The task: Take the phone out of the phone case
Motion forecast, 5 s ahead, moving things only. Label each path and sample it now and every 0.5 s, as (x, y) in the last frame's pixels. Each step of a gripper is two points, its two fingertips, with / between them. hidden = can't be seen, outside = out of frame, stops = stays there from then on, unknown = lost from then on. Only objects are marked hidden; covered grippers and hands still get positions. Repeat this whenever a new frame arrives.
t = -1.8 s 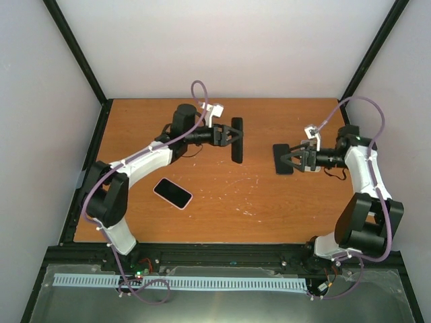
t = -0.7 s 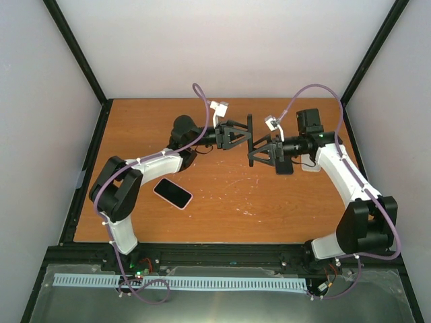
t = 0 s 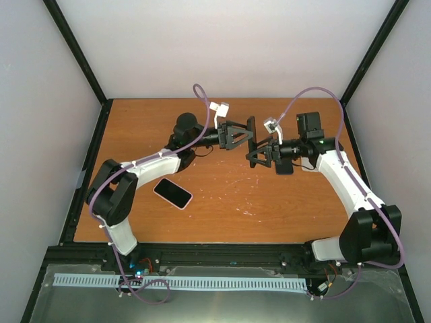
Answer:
purple phone: (252, 142) (260, 145) (265, 143) (270, 142) (275, 141) (264, 141) (248, 141) (239, 153) (234, 161) (234, 164) (233, 169)
black phone case: (252, 142) (260, 145) (265, 143) (270, 142) (275, 141) (264, 141) (248, 141) (239, 153) (234, 161) (234, 164) (233, 169)
robot's left gripper: (249, 129)/(253, 134) (216, 116)/(236, 125) (224, 121)/(236, 124) (261, 135)/(269, 139) (270, 132)/(274, 133) (271, 133)/(273, 134) (245, 131)/(246, 131) (236, 142)/(236, 143) (235, 149)/(234, 150) (235, 152)/(235, 153) (236, 155)/(235, 156)
robot's right gripper: (247, 157)/(251, 149) (253, 162)/(264, 153) (262, 157)/(277, 147) (267, 155)/(283, 145) (267, 158)/(283, 147) (267, 159)/(283, 148) (260, 164)/(277, 150) (257, 186)/(261, 171) (253, 196)/(252, 181) (247, 194)/(245, 182) (245, 193)/(244, 186)

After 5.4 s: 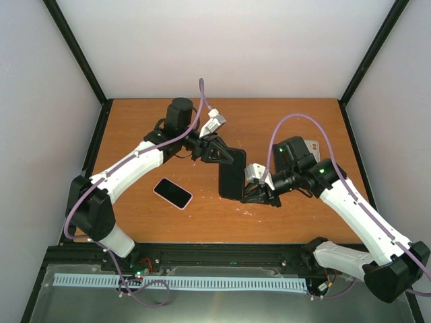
purple phone: (232, 174) (233, 176) (234, 176) (234, 172) (234, 166) (235, 162) (235, 160) (235, 161) (244, 158) (256, 153) (266, 154)
black phone case: (232, 174) (233, 176) (234, 176) (234, 172) (234, 166) (235, 162) (235, 160) (235, 161) (244, 158) (257, 153) (266, 154)
robot's left gripper: (235, 161)/(234, 162) (236, 164)/(235, 164) (238, 164)/(236, 165) (239, 161)/(238, 162) (239, 154)/(238, 155) (239, 153)/(238, 153) (240, 150)/(239, 151) (239, 152)/(238, 153) (246, 150)/(243, 155) (225, 142)/(234, 144) (253, 162)/(266, 170)
robot's right gripper: (241, 201)/(240, 195) (242, 202)/(241, 197) (243, 200)/(242, 195) (243, 193)/(243, 190) (242, 185)/(243, 180) (243, 176)/(245, 171) (240, 168)/(243, 164) (237, 170)/(238, 167) (242, 168)/(243, 167) (260, 163)/(261, 162) (270, 166)/(271, 167)

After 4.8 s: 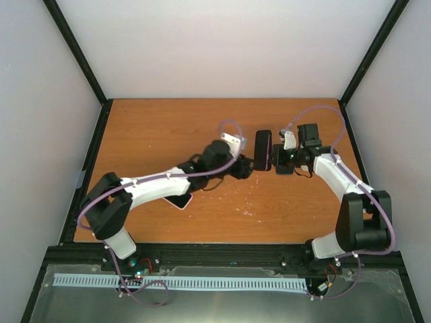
purple phone: (263, 150) (267, 155) (269, 158) (271, 160) (271, 160) (270, 160) (271, 159) (271, 156) (268, 152) (265, 145) (254, 152)
black phone case: (263, 150) (267, 155) (270, 158) (272, 159) (272, 160) (271, 160) (272, 158) (272, 155) (269, 152) (268, 145) (276, 152)
robot's left gripper: (244, 156)/(257, 162) (257, 163)/(270, 171) (258, 167)/(271, 175) (257, 173)/(269, 181) (257, 171)/(267, 177) (262, 173)/(264, 175) (261, 174)/(262, 174) (258, 167)/(260, 168) (257, 163)/(258, 163) (256, 155)/(258, 155) (249, 155)/(250, 155)
robot's right gripper: (267, 158)/(268, 158) (269, 170)/(271, 170) (268, 172)/(269, 172) (269, 172)/(270, 172) (269, 170)/(270, 170) (267, 169)/(268, 170) (268, 170)/(269, 171) (268, 164)/(269, 164) (269, 158)/(270, 159) (269, 150)/(270, 150) (275, 150)/(275, 150)

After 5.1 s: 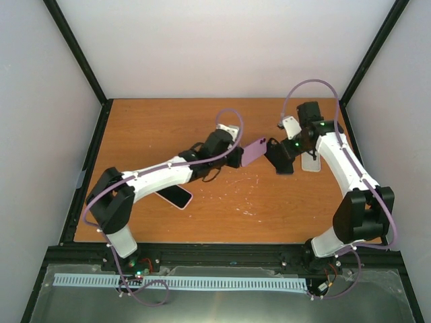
purple phone: (252, 153) (242, 151) (243, 153) (244, 153) (243, 154) (240, 151) hidden (237, 158) (240, 160) (242, 162) (242, 162)
black phone case: (277, 153) (295, 152) (328, 155) (336, 157) stops
robot's left gripper: (241, 150)/(242, 150) (233, 150)/(235, 150) (234, 151)/(235, 152) (234, 152)/(236, 152) (234, 153)/(235, 154) (233, 149)/(235, 150) (236, 159)/(236, 159) (243, 169)/(243, 170) (244, 174)/(249, 179) (235, 166)/(251, 176) (226, 169)/(244, 174)
robot's right gripper: (285, 150)/(286, 150) (306, 151)/(307, 151) (339, 157)/(339, 157) (346, 160)/(346, 160) (341, 161)/(348, 161) (334, 154)/(346, 155) (311, 154)/(324, 155) (302, 152)/(314, 154) (301, 153)/(312, 155) (289, 159)/(300, 159) (287, 161)/(298, 161)

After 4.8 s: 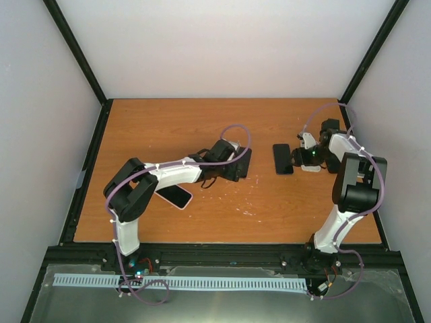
dark blue phone: (283, 159) (283, 159) (274, 162) (264, 165) (259, 167) stops
robot's left gripper: (224, 165)/(242, 171) (227, 169)/(244, 173) (227, 174)/(243, 177) (234, 176)/(247, 178) (213, 168)/(234, 169) (168, 187)/(188, 173) (164, 200)/(182, 184) (164, 199)/(180, 184) (163, 200)/(180, 185) (166, 200)/(181, 185) (169, 200)/(181, 185)
robot's right gripper: (287, 163)/(298, 163) (282, 158)/(293, 158) (270, 162)/(280, 161) (259, 165)/(268, 167) (267, 151)/(277, 152) (272, 152)/(292, 146) (270, 153)/(289, 146) (269, 155)/(288, 148) (268, 157)/(286, 150) stops

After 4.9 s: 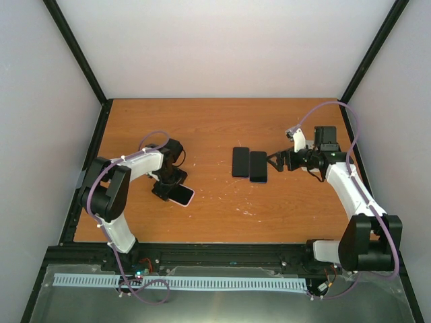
phone in pink case: (175, 192) (177, 180) (212, 141) (244, 137) (245, 137) (245, 136) (247, 141) (250, 146) (251, 149) (251, 151) (251, 154)
robot's left gripper: (168, 201)/(181, 185) (169, 185)/(183, 172) (201, 140)/(217, 133) (236, 137)/(253, 134) (238, 137)/(254, 135) (237, 137)/(254, 134) (209, 118)/(229, 114) (227, 129)/(234, 136) (242, 138)/(243, 144) (248, 139)/(248, 143) (248, 141)/(248, 142)
robot's right gripper: (267, 159)/(284, 153) (267, 159)/(284, 153) (265, 157)/(276, 151) (258, 152)/(266, 147) (251, 156)/(255, 153) (253, 152)/(254, 151) (259, 150)/(260, 149) (262, 160)/(263, 159) (261, 166)/(261, 165) stops

